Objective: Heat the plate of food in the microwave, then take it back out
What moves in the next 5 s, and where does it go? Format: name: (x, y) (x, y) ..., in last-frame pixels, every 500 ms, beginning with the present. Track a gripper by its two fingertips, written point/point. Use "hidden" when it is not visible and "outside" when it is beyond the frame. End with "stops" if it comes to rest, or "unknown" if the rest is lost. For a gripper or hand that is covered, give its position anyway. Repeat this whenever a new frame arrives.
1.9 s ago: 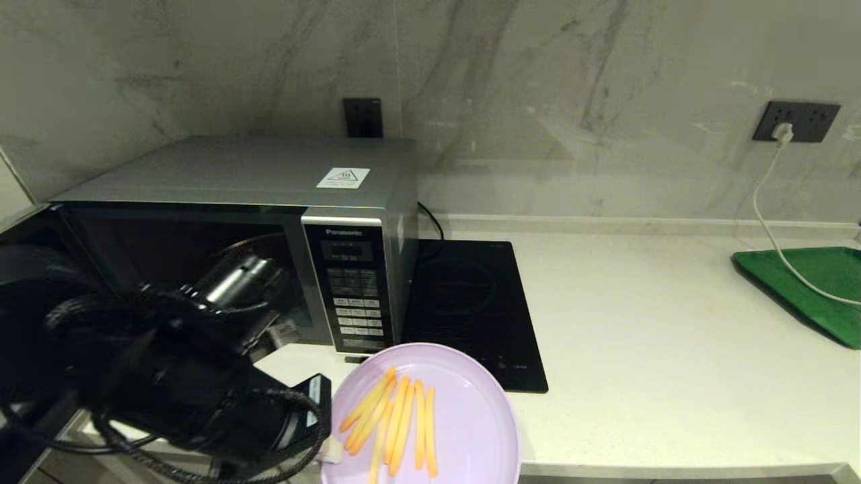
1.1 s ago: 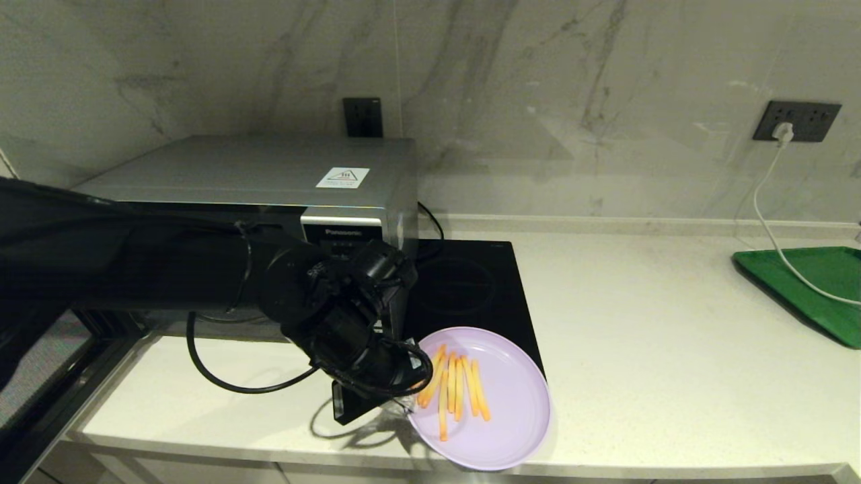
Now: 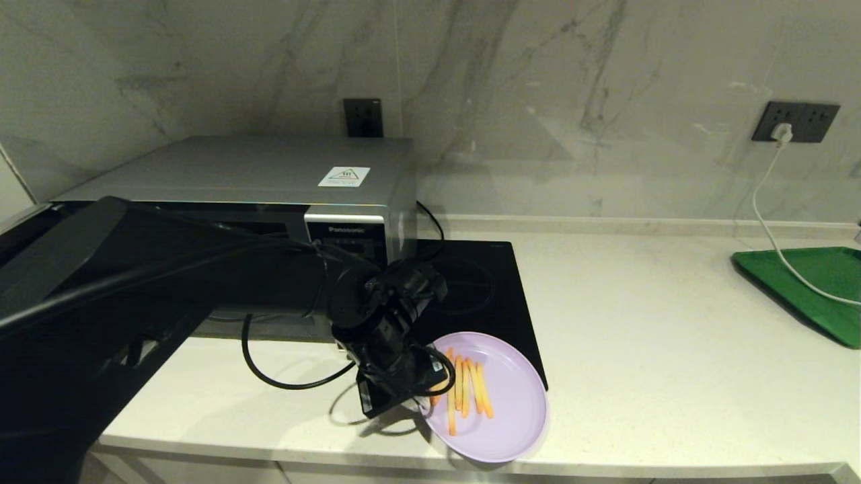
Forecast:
robot's left gripper: (419, 398)/(422, 397) (417, 398)/(420, 396) (424, 400)/(427, 399) (402, 409)/(433, 394) (382, 402)/(433, 377) (334, 412)/(335, 411) (129, 356)/(132, 355) outside outside outside outside

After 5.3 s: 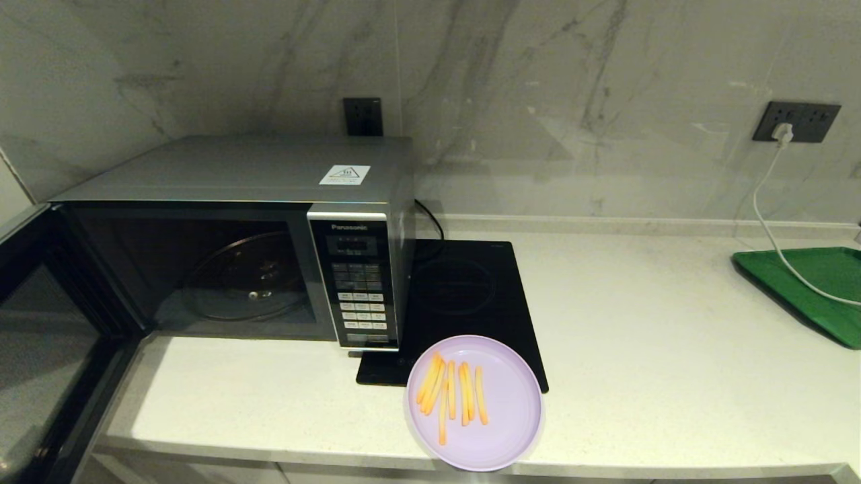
silver and black microwave door: (38, 356) (91, 360) (167, 322) (185, 291) (186, 287) (188, 283) stops
robot's left gripper: outside outside/(3, 344) (137, 319)/(139, 318) (226, 284)/(229, 283) (270, 257)/(272, 257) (290, 237)/(292, 236) (287, 239)/(289, 238) (258, 251)/(260, 251) outside outside outside

